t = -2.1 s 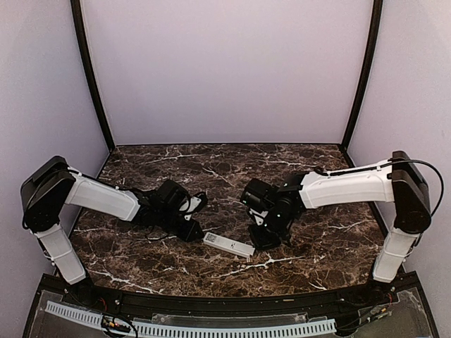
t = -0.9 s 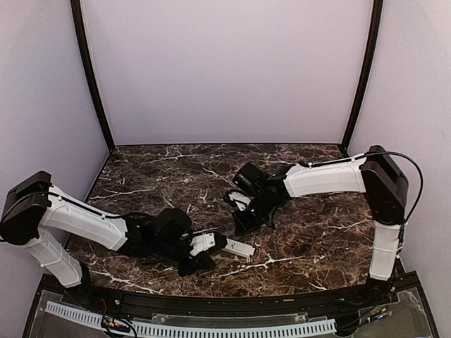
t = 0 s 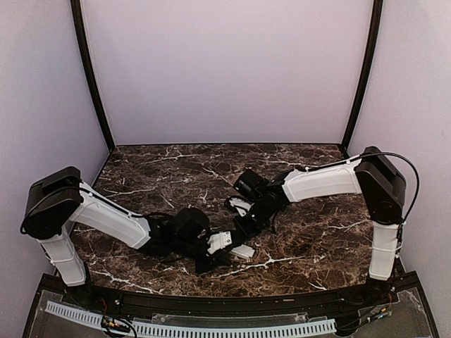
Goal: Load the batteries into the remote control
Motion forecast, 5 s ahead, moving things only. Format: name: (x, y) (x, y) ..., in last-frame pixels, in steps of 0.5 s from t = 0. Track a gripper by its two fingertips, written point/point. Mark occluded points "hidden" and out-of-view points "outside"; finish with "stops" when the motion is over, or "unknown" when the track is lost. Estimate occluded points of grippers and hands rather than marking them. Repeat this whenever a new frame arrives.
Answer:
white battery cover: (244, 250) (244, 250) (245, 253) (245, 256) (245, 256) (245, 256) (242, 259) (240, 262) (246, 265) (249, 266) (248, 269)
robot's left gripper: (230, 262)/(230, 263) (199, 226)/(200, 226) (185, 233)/(186, 233) (185, 235)/(187, 236) (229, 257)/(233, 269) (235, 260)/(241, 271) (230, 260)/(236, 272) (230, 261)/(235, 273) (239, 268)/(240, 274) (240, 263)/(245, 276) (245, 261)/(253, 274)
robot's right gripper: (237, 239)/(238, 239) (220, 235)/(220, 235) (209, 244)/(209, 244) (212, 220)/(217, 218) (250, 244)/(259, 242) (246, 249)/(253, 248) (242, 252)/(248, 251) (241, 257)/(246, 256) (251, 263)/(257, 263) (254, 260)/(260, 260) (267, 241)/(277, 241)

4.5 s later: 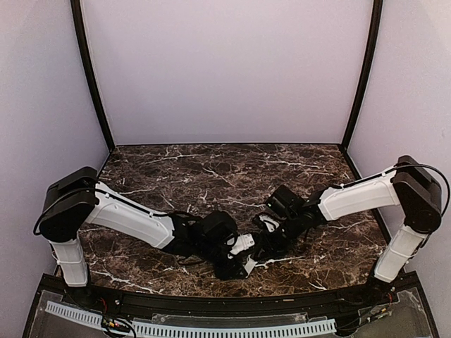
white battery cover: (249, 266) (248, 270) (248, 275) (253, 284) (256, 291) (252, 293) (249, 295) (248, 294) (250, 295) stops
robot's left gripper: (240, 262)/(245, 275) (245, 261)/(253, 274) (252, 276)/(255, 285) (247, 290)/(247, 299) (240, 294)/(239, 303) (244, 295)/(244, 300) (239, 292)/(240, 302) (243, 287)/(243, 303) (244, 295)/(244, 299) (237, 293)/(237, 303) (235, 299)/(235, 300)
robot's right gripper: (254, 259)/(260, 259) (268, 240)/(278, 239) (274, 246)/(285, 245) (266, 268)/(276, 267) (266, 281)/(273, 281) (258, 286)/(265, 286) (255, 291)/(261, 291) (252, 293)/(259, 293) (254, 292)/(260, 293) (260, 293)/(267, 293) (261, 293)/(269, 293)

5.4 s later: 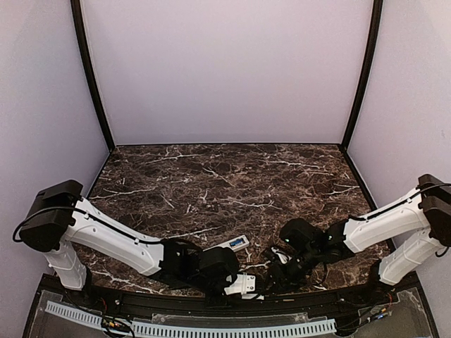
white battery cover: (252, 296) hidden hidden hidden (249, 284) (249, 284) (249, 284) (249, 281) (248, 277) hidden hidden
robot's left gripper: (240, 298)/(240, 298) (248, 299)/(248, 299) (244, 298)/(244, 299) (239, 278)/(239, 278) (232, 279)/(232, 279) (233, 282)/(233, 282) (235, 278)/(235, 278) (232, 276)/(232, 277) (234, 277)/(234, 278) (246, 280)/(246, 281) (244, 281)/(244, 281)
robot's right gripper: (262, 293)/(269, 294) (261, 293)/(269, 294) (261, 293)/(268, 294) (261, 269)/(268, 270) (238, 275)/(242, 275) (230, 270)/(233, 269) (261, 293)/(264, 292) (251, 294)/(254, 293) (256, 281)/(258, 281) (264, 264)/(267, 264) (258, 273)/(265, 273)

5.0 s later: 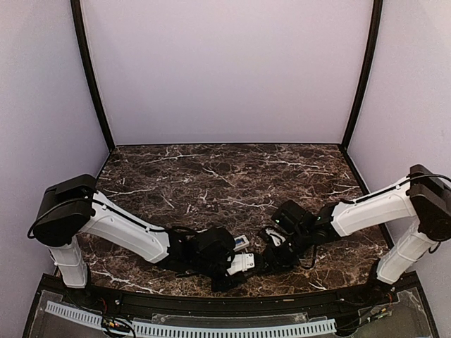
white battery cover: hidden hidden hidden (260, 266) (258, 270) (256, 268) (253, 233) (250, 197) (247, 161) (247, 163) (246, 165)
robot's left gripper: (244, 281)/(244, 281) (241, 267)/(241, 267) (253, 263)/(253, 263) (251, 264)/(251, 265) (252, 264)/(252, 265) (249, 264)/(249, 265) (233, 229)/(236, 244) (244, 174)/(248, 196) (254, 178)/(254, 182) (254, 180)/(254, 181) (253, 182)/(253, 183)
robot's right gripper: (257, 273)/(265, 273) (260, 257)/(266, 258) (255, 254)/(261, 255) (251, 257)/(256, 258) (255, 265)/(258, 266) (255, 267)/(255, 267) (255, 215)/(255, 215) (248, 169)/(248, 168) (247, 164)/(247, 164) (246, 166)/(246, 166) (239, 169)/(237, 162)

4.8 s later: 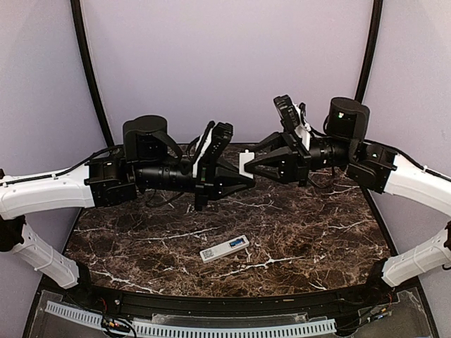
white battery cover: (247, 165) (245, 165) (244, 165) (243, 163) (239, 158) (239, 162) (239, 167) (242, 182) (243, 191) (241, 184) (233, 153)
robot's left gripper: (254, 182)/(254, 183) (252, 183)/(252, 184) (250, 179)/(250, 179) (251, 179)/(251, 180) (246, 175)/(246, 176) (245, 175)/(246, 176) (242, 169)/(244, 187) (233, 179)/(234, 191) (238, 183)/(239, 185) (239, 181)/(239, 181) (227, 148)/(227, 148)
robot's right gripper: (245, 168)/(241, 158) (236, 169)/(235, 166) (234, 167)/(234, 166) (234, 168)/(234, 163) (243, 168)/(242, 156) (239, 166)/(238, 164) (241, 172)/(241, 171) (248, 194)/(248, 194) (244, 195)/(244, 195) (243, 190)/(243, 189) (253, 173)/(256, 154)

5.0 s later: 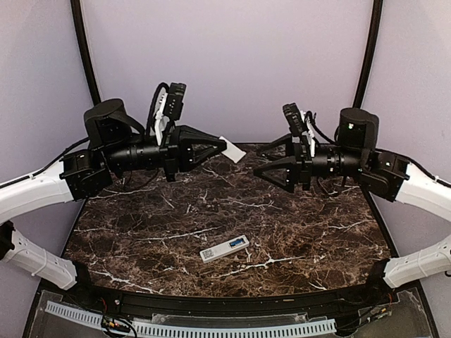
white remote control: (224, 249) (224, 249) (224, 249) (224, 249) (224, 249) (224, 249) (224, 249) (224, 249) (225, 249) (230, 259) (235, 267)
white battery cover: (232, 149) (232, 142) (232, 136) (244, 124) (261, 156) (267, 210) (268, 238) (268, 237) (270, 234) (266, 239) (263, 244)
robot's left gripper: (226, 144)/(226, 145) (222, 128)/(222, 128) (225, 128)/(225, 129) (223, 128)/(226, 143) (211, 180)/(227, 207) (207, 232)/(218, 255) (208, 237)/(217, 260) (212, 239)/(219, 263) (213, 245)/(217, 260) (217, 254)/(219, 263) (226, 257)/(226, 282)
robot's right gripper: (254, 171)/(256, 153) (243, 135)/(240, 122) (232, 139)/(230, 133) (233, 139)/(233, 139) (265, 152)/(265, 152) (269, 227)/(269, 227) (272, 240)/(272, 240) (272, 238)/(273, 238) (273, 236)/(273, 236) (271, 233)/(271, 233) (264, 254)/(264, 254)

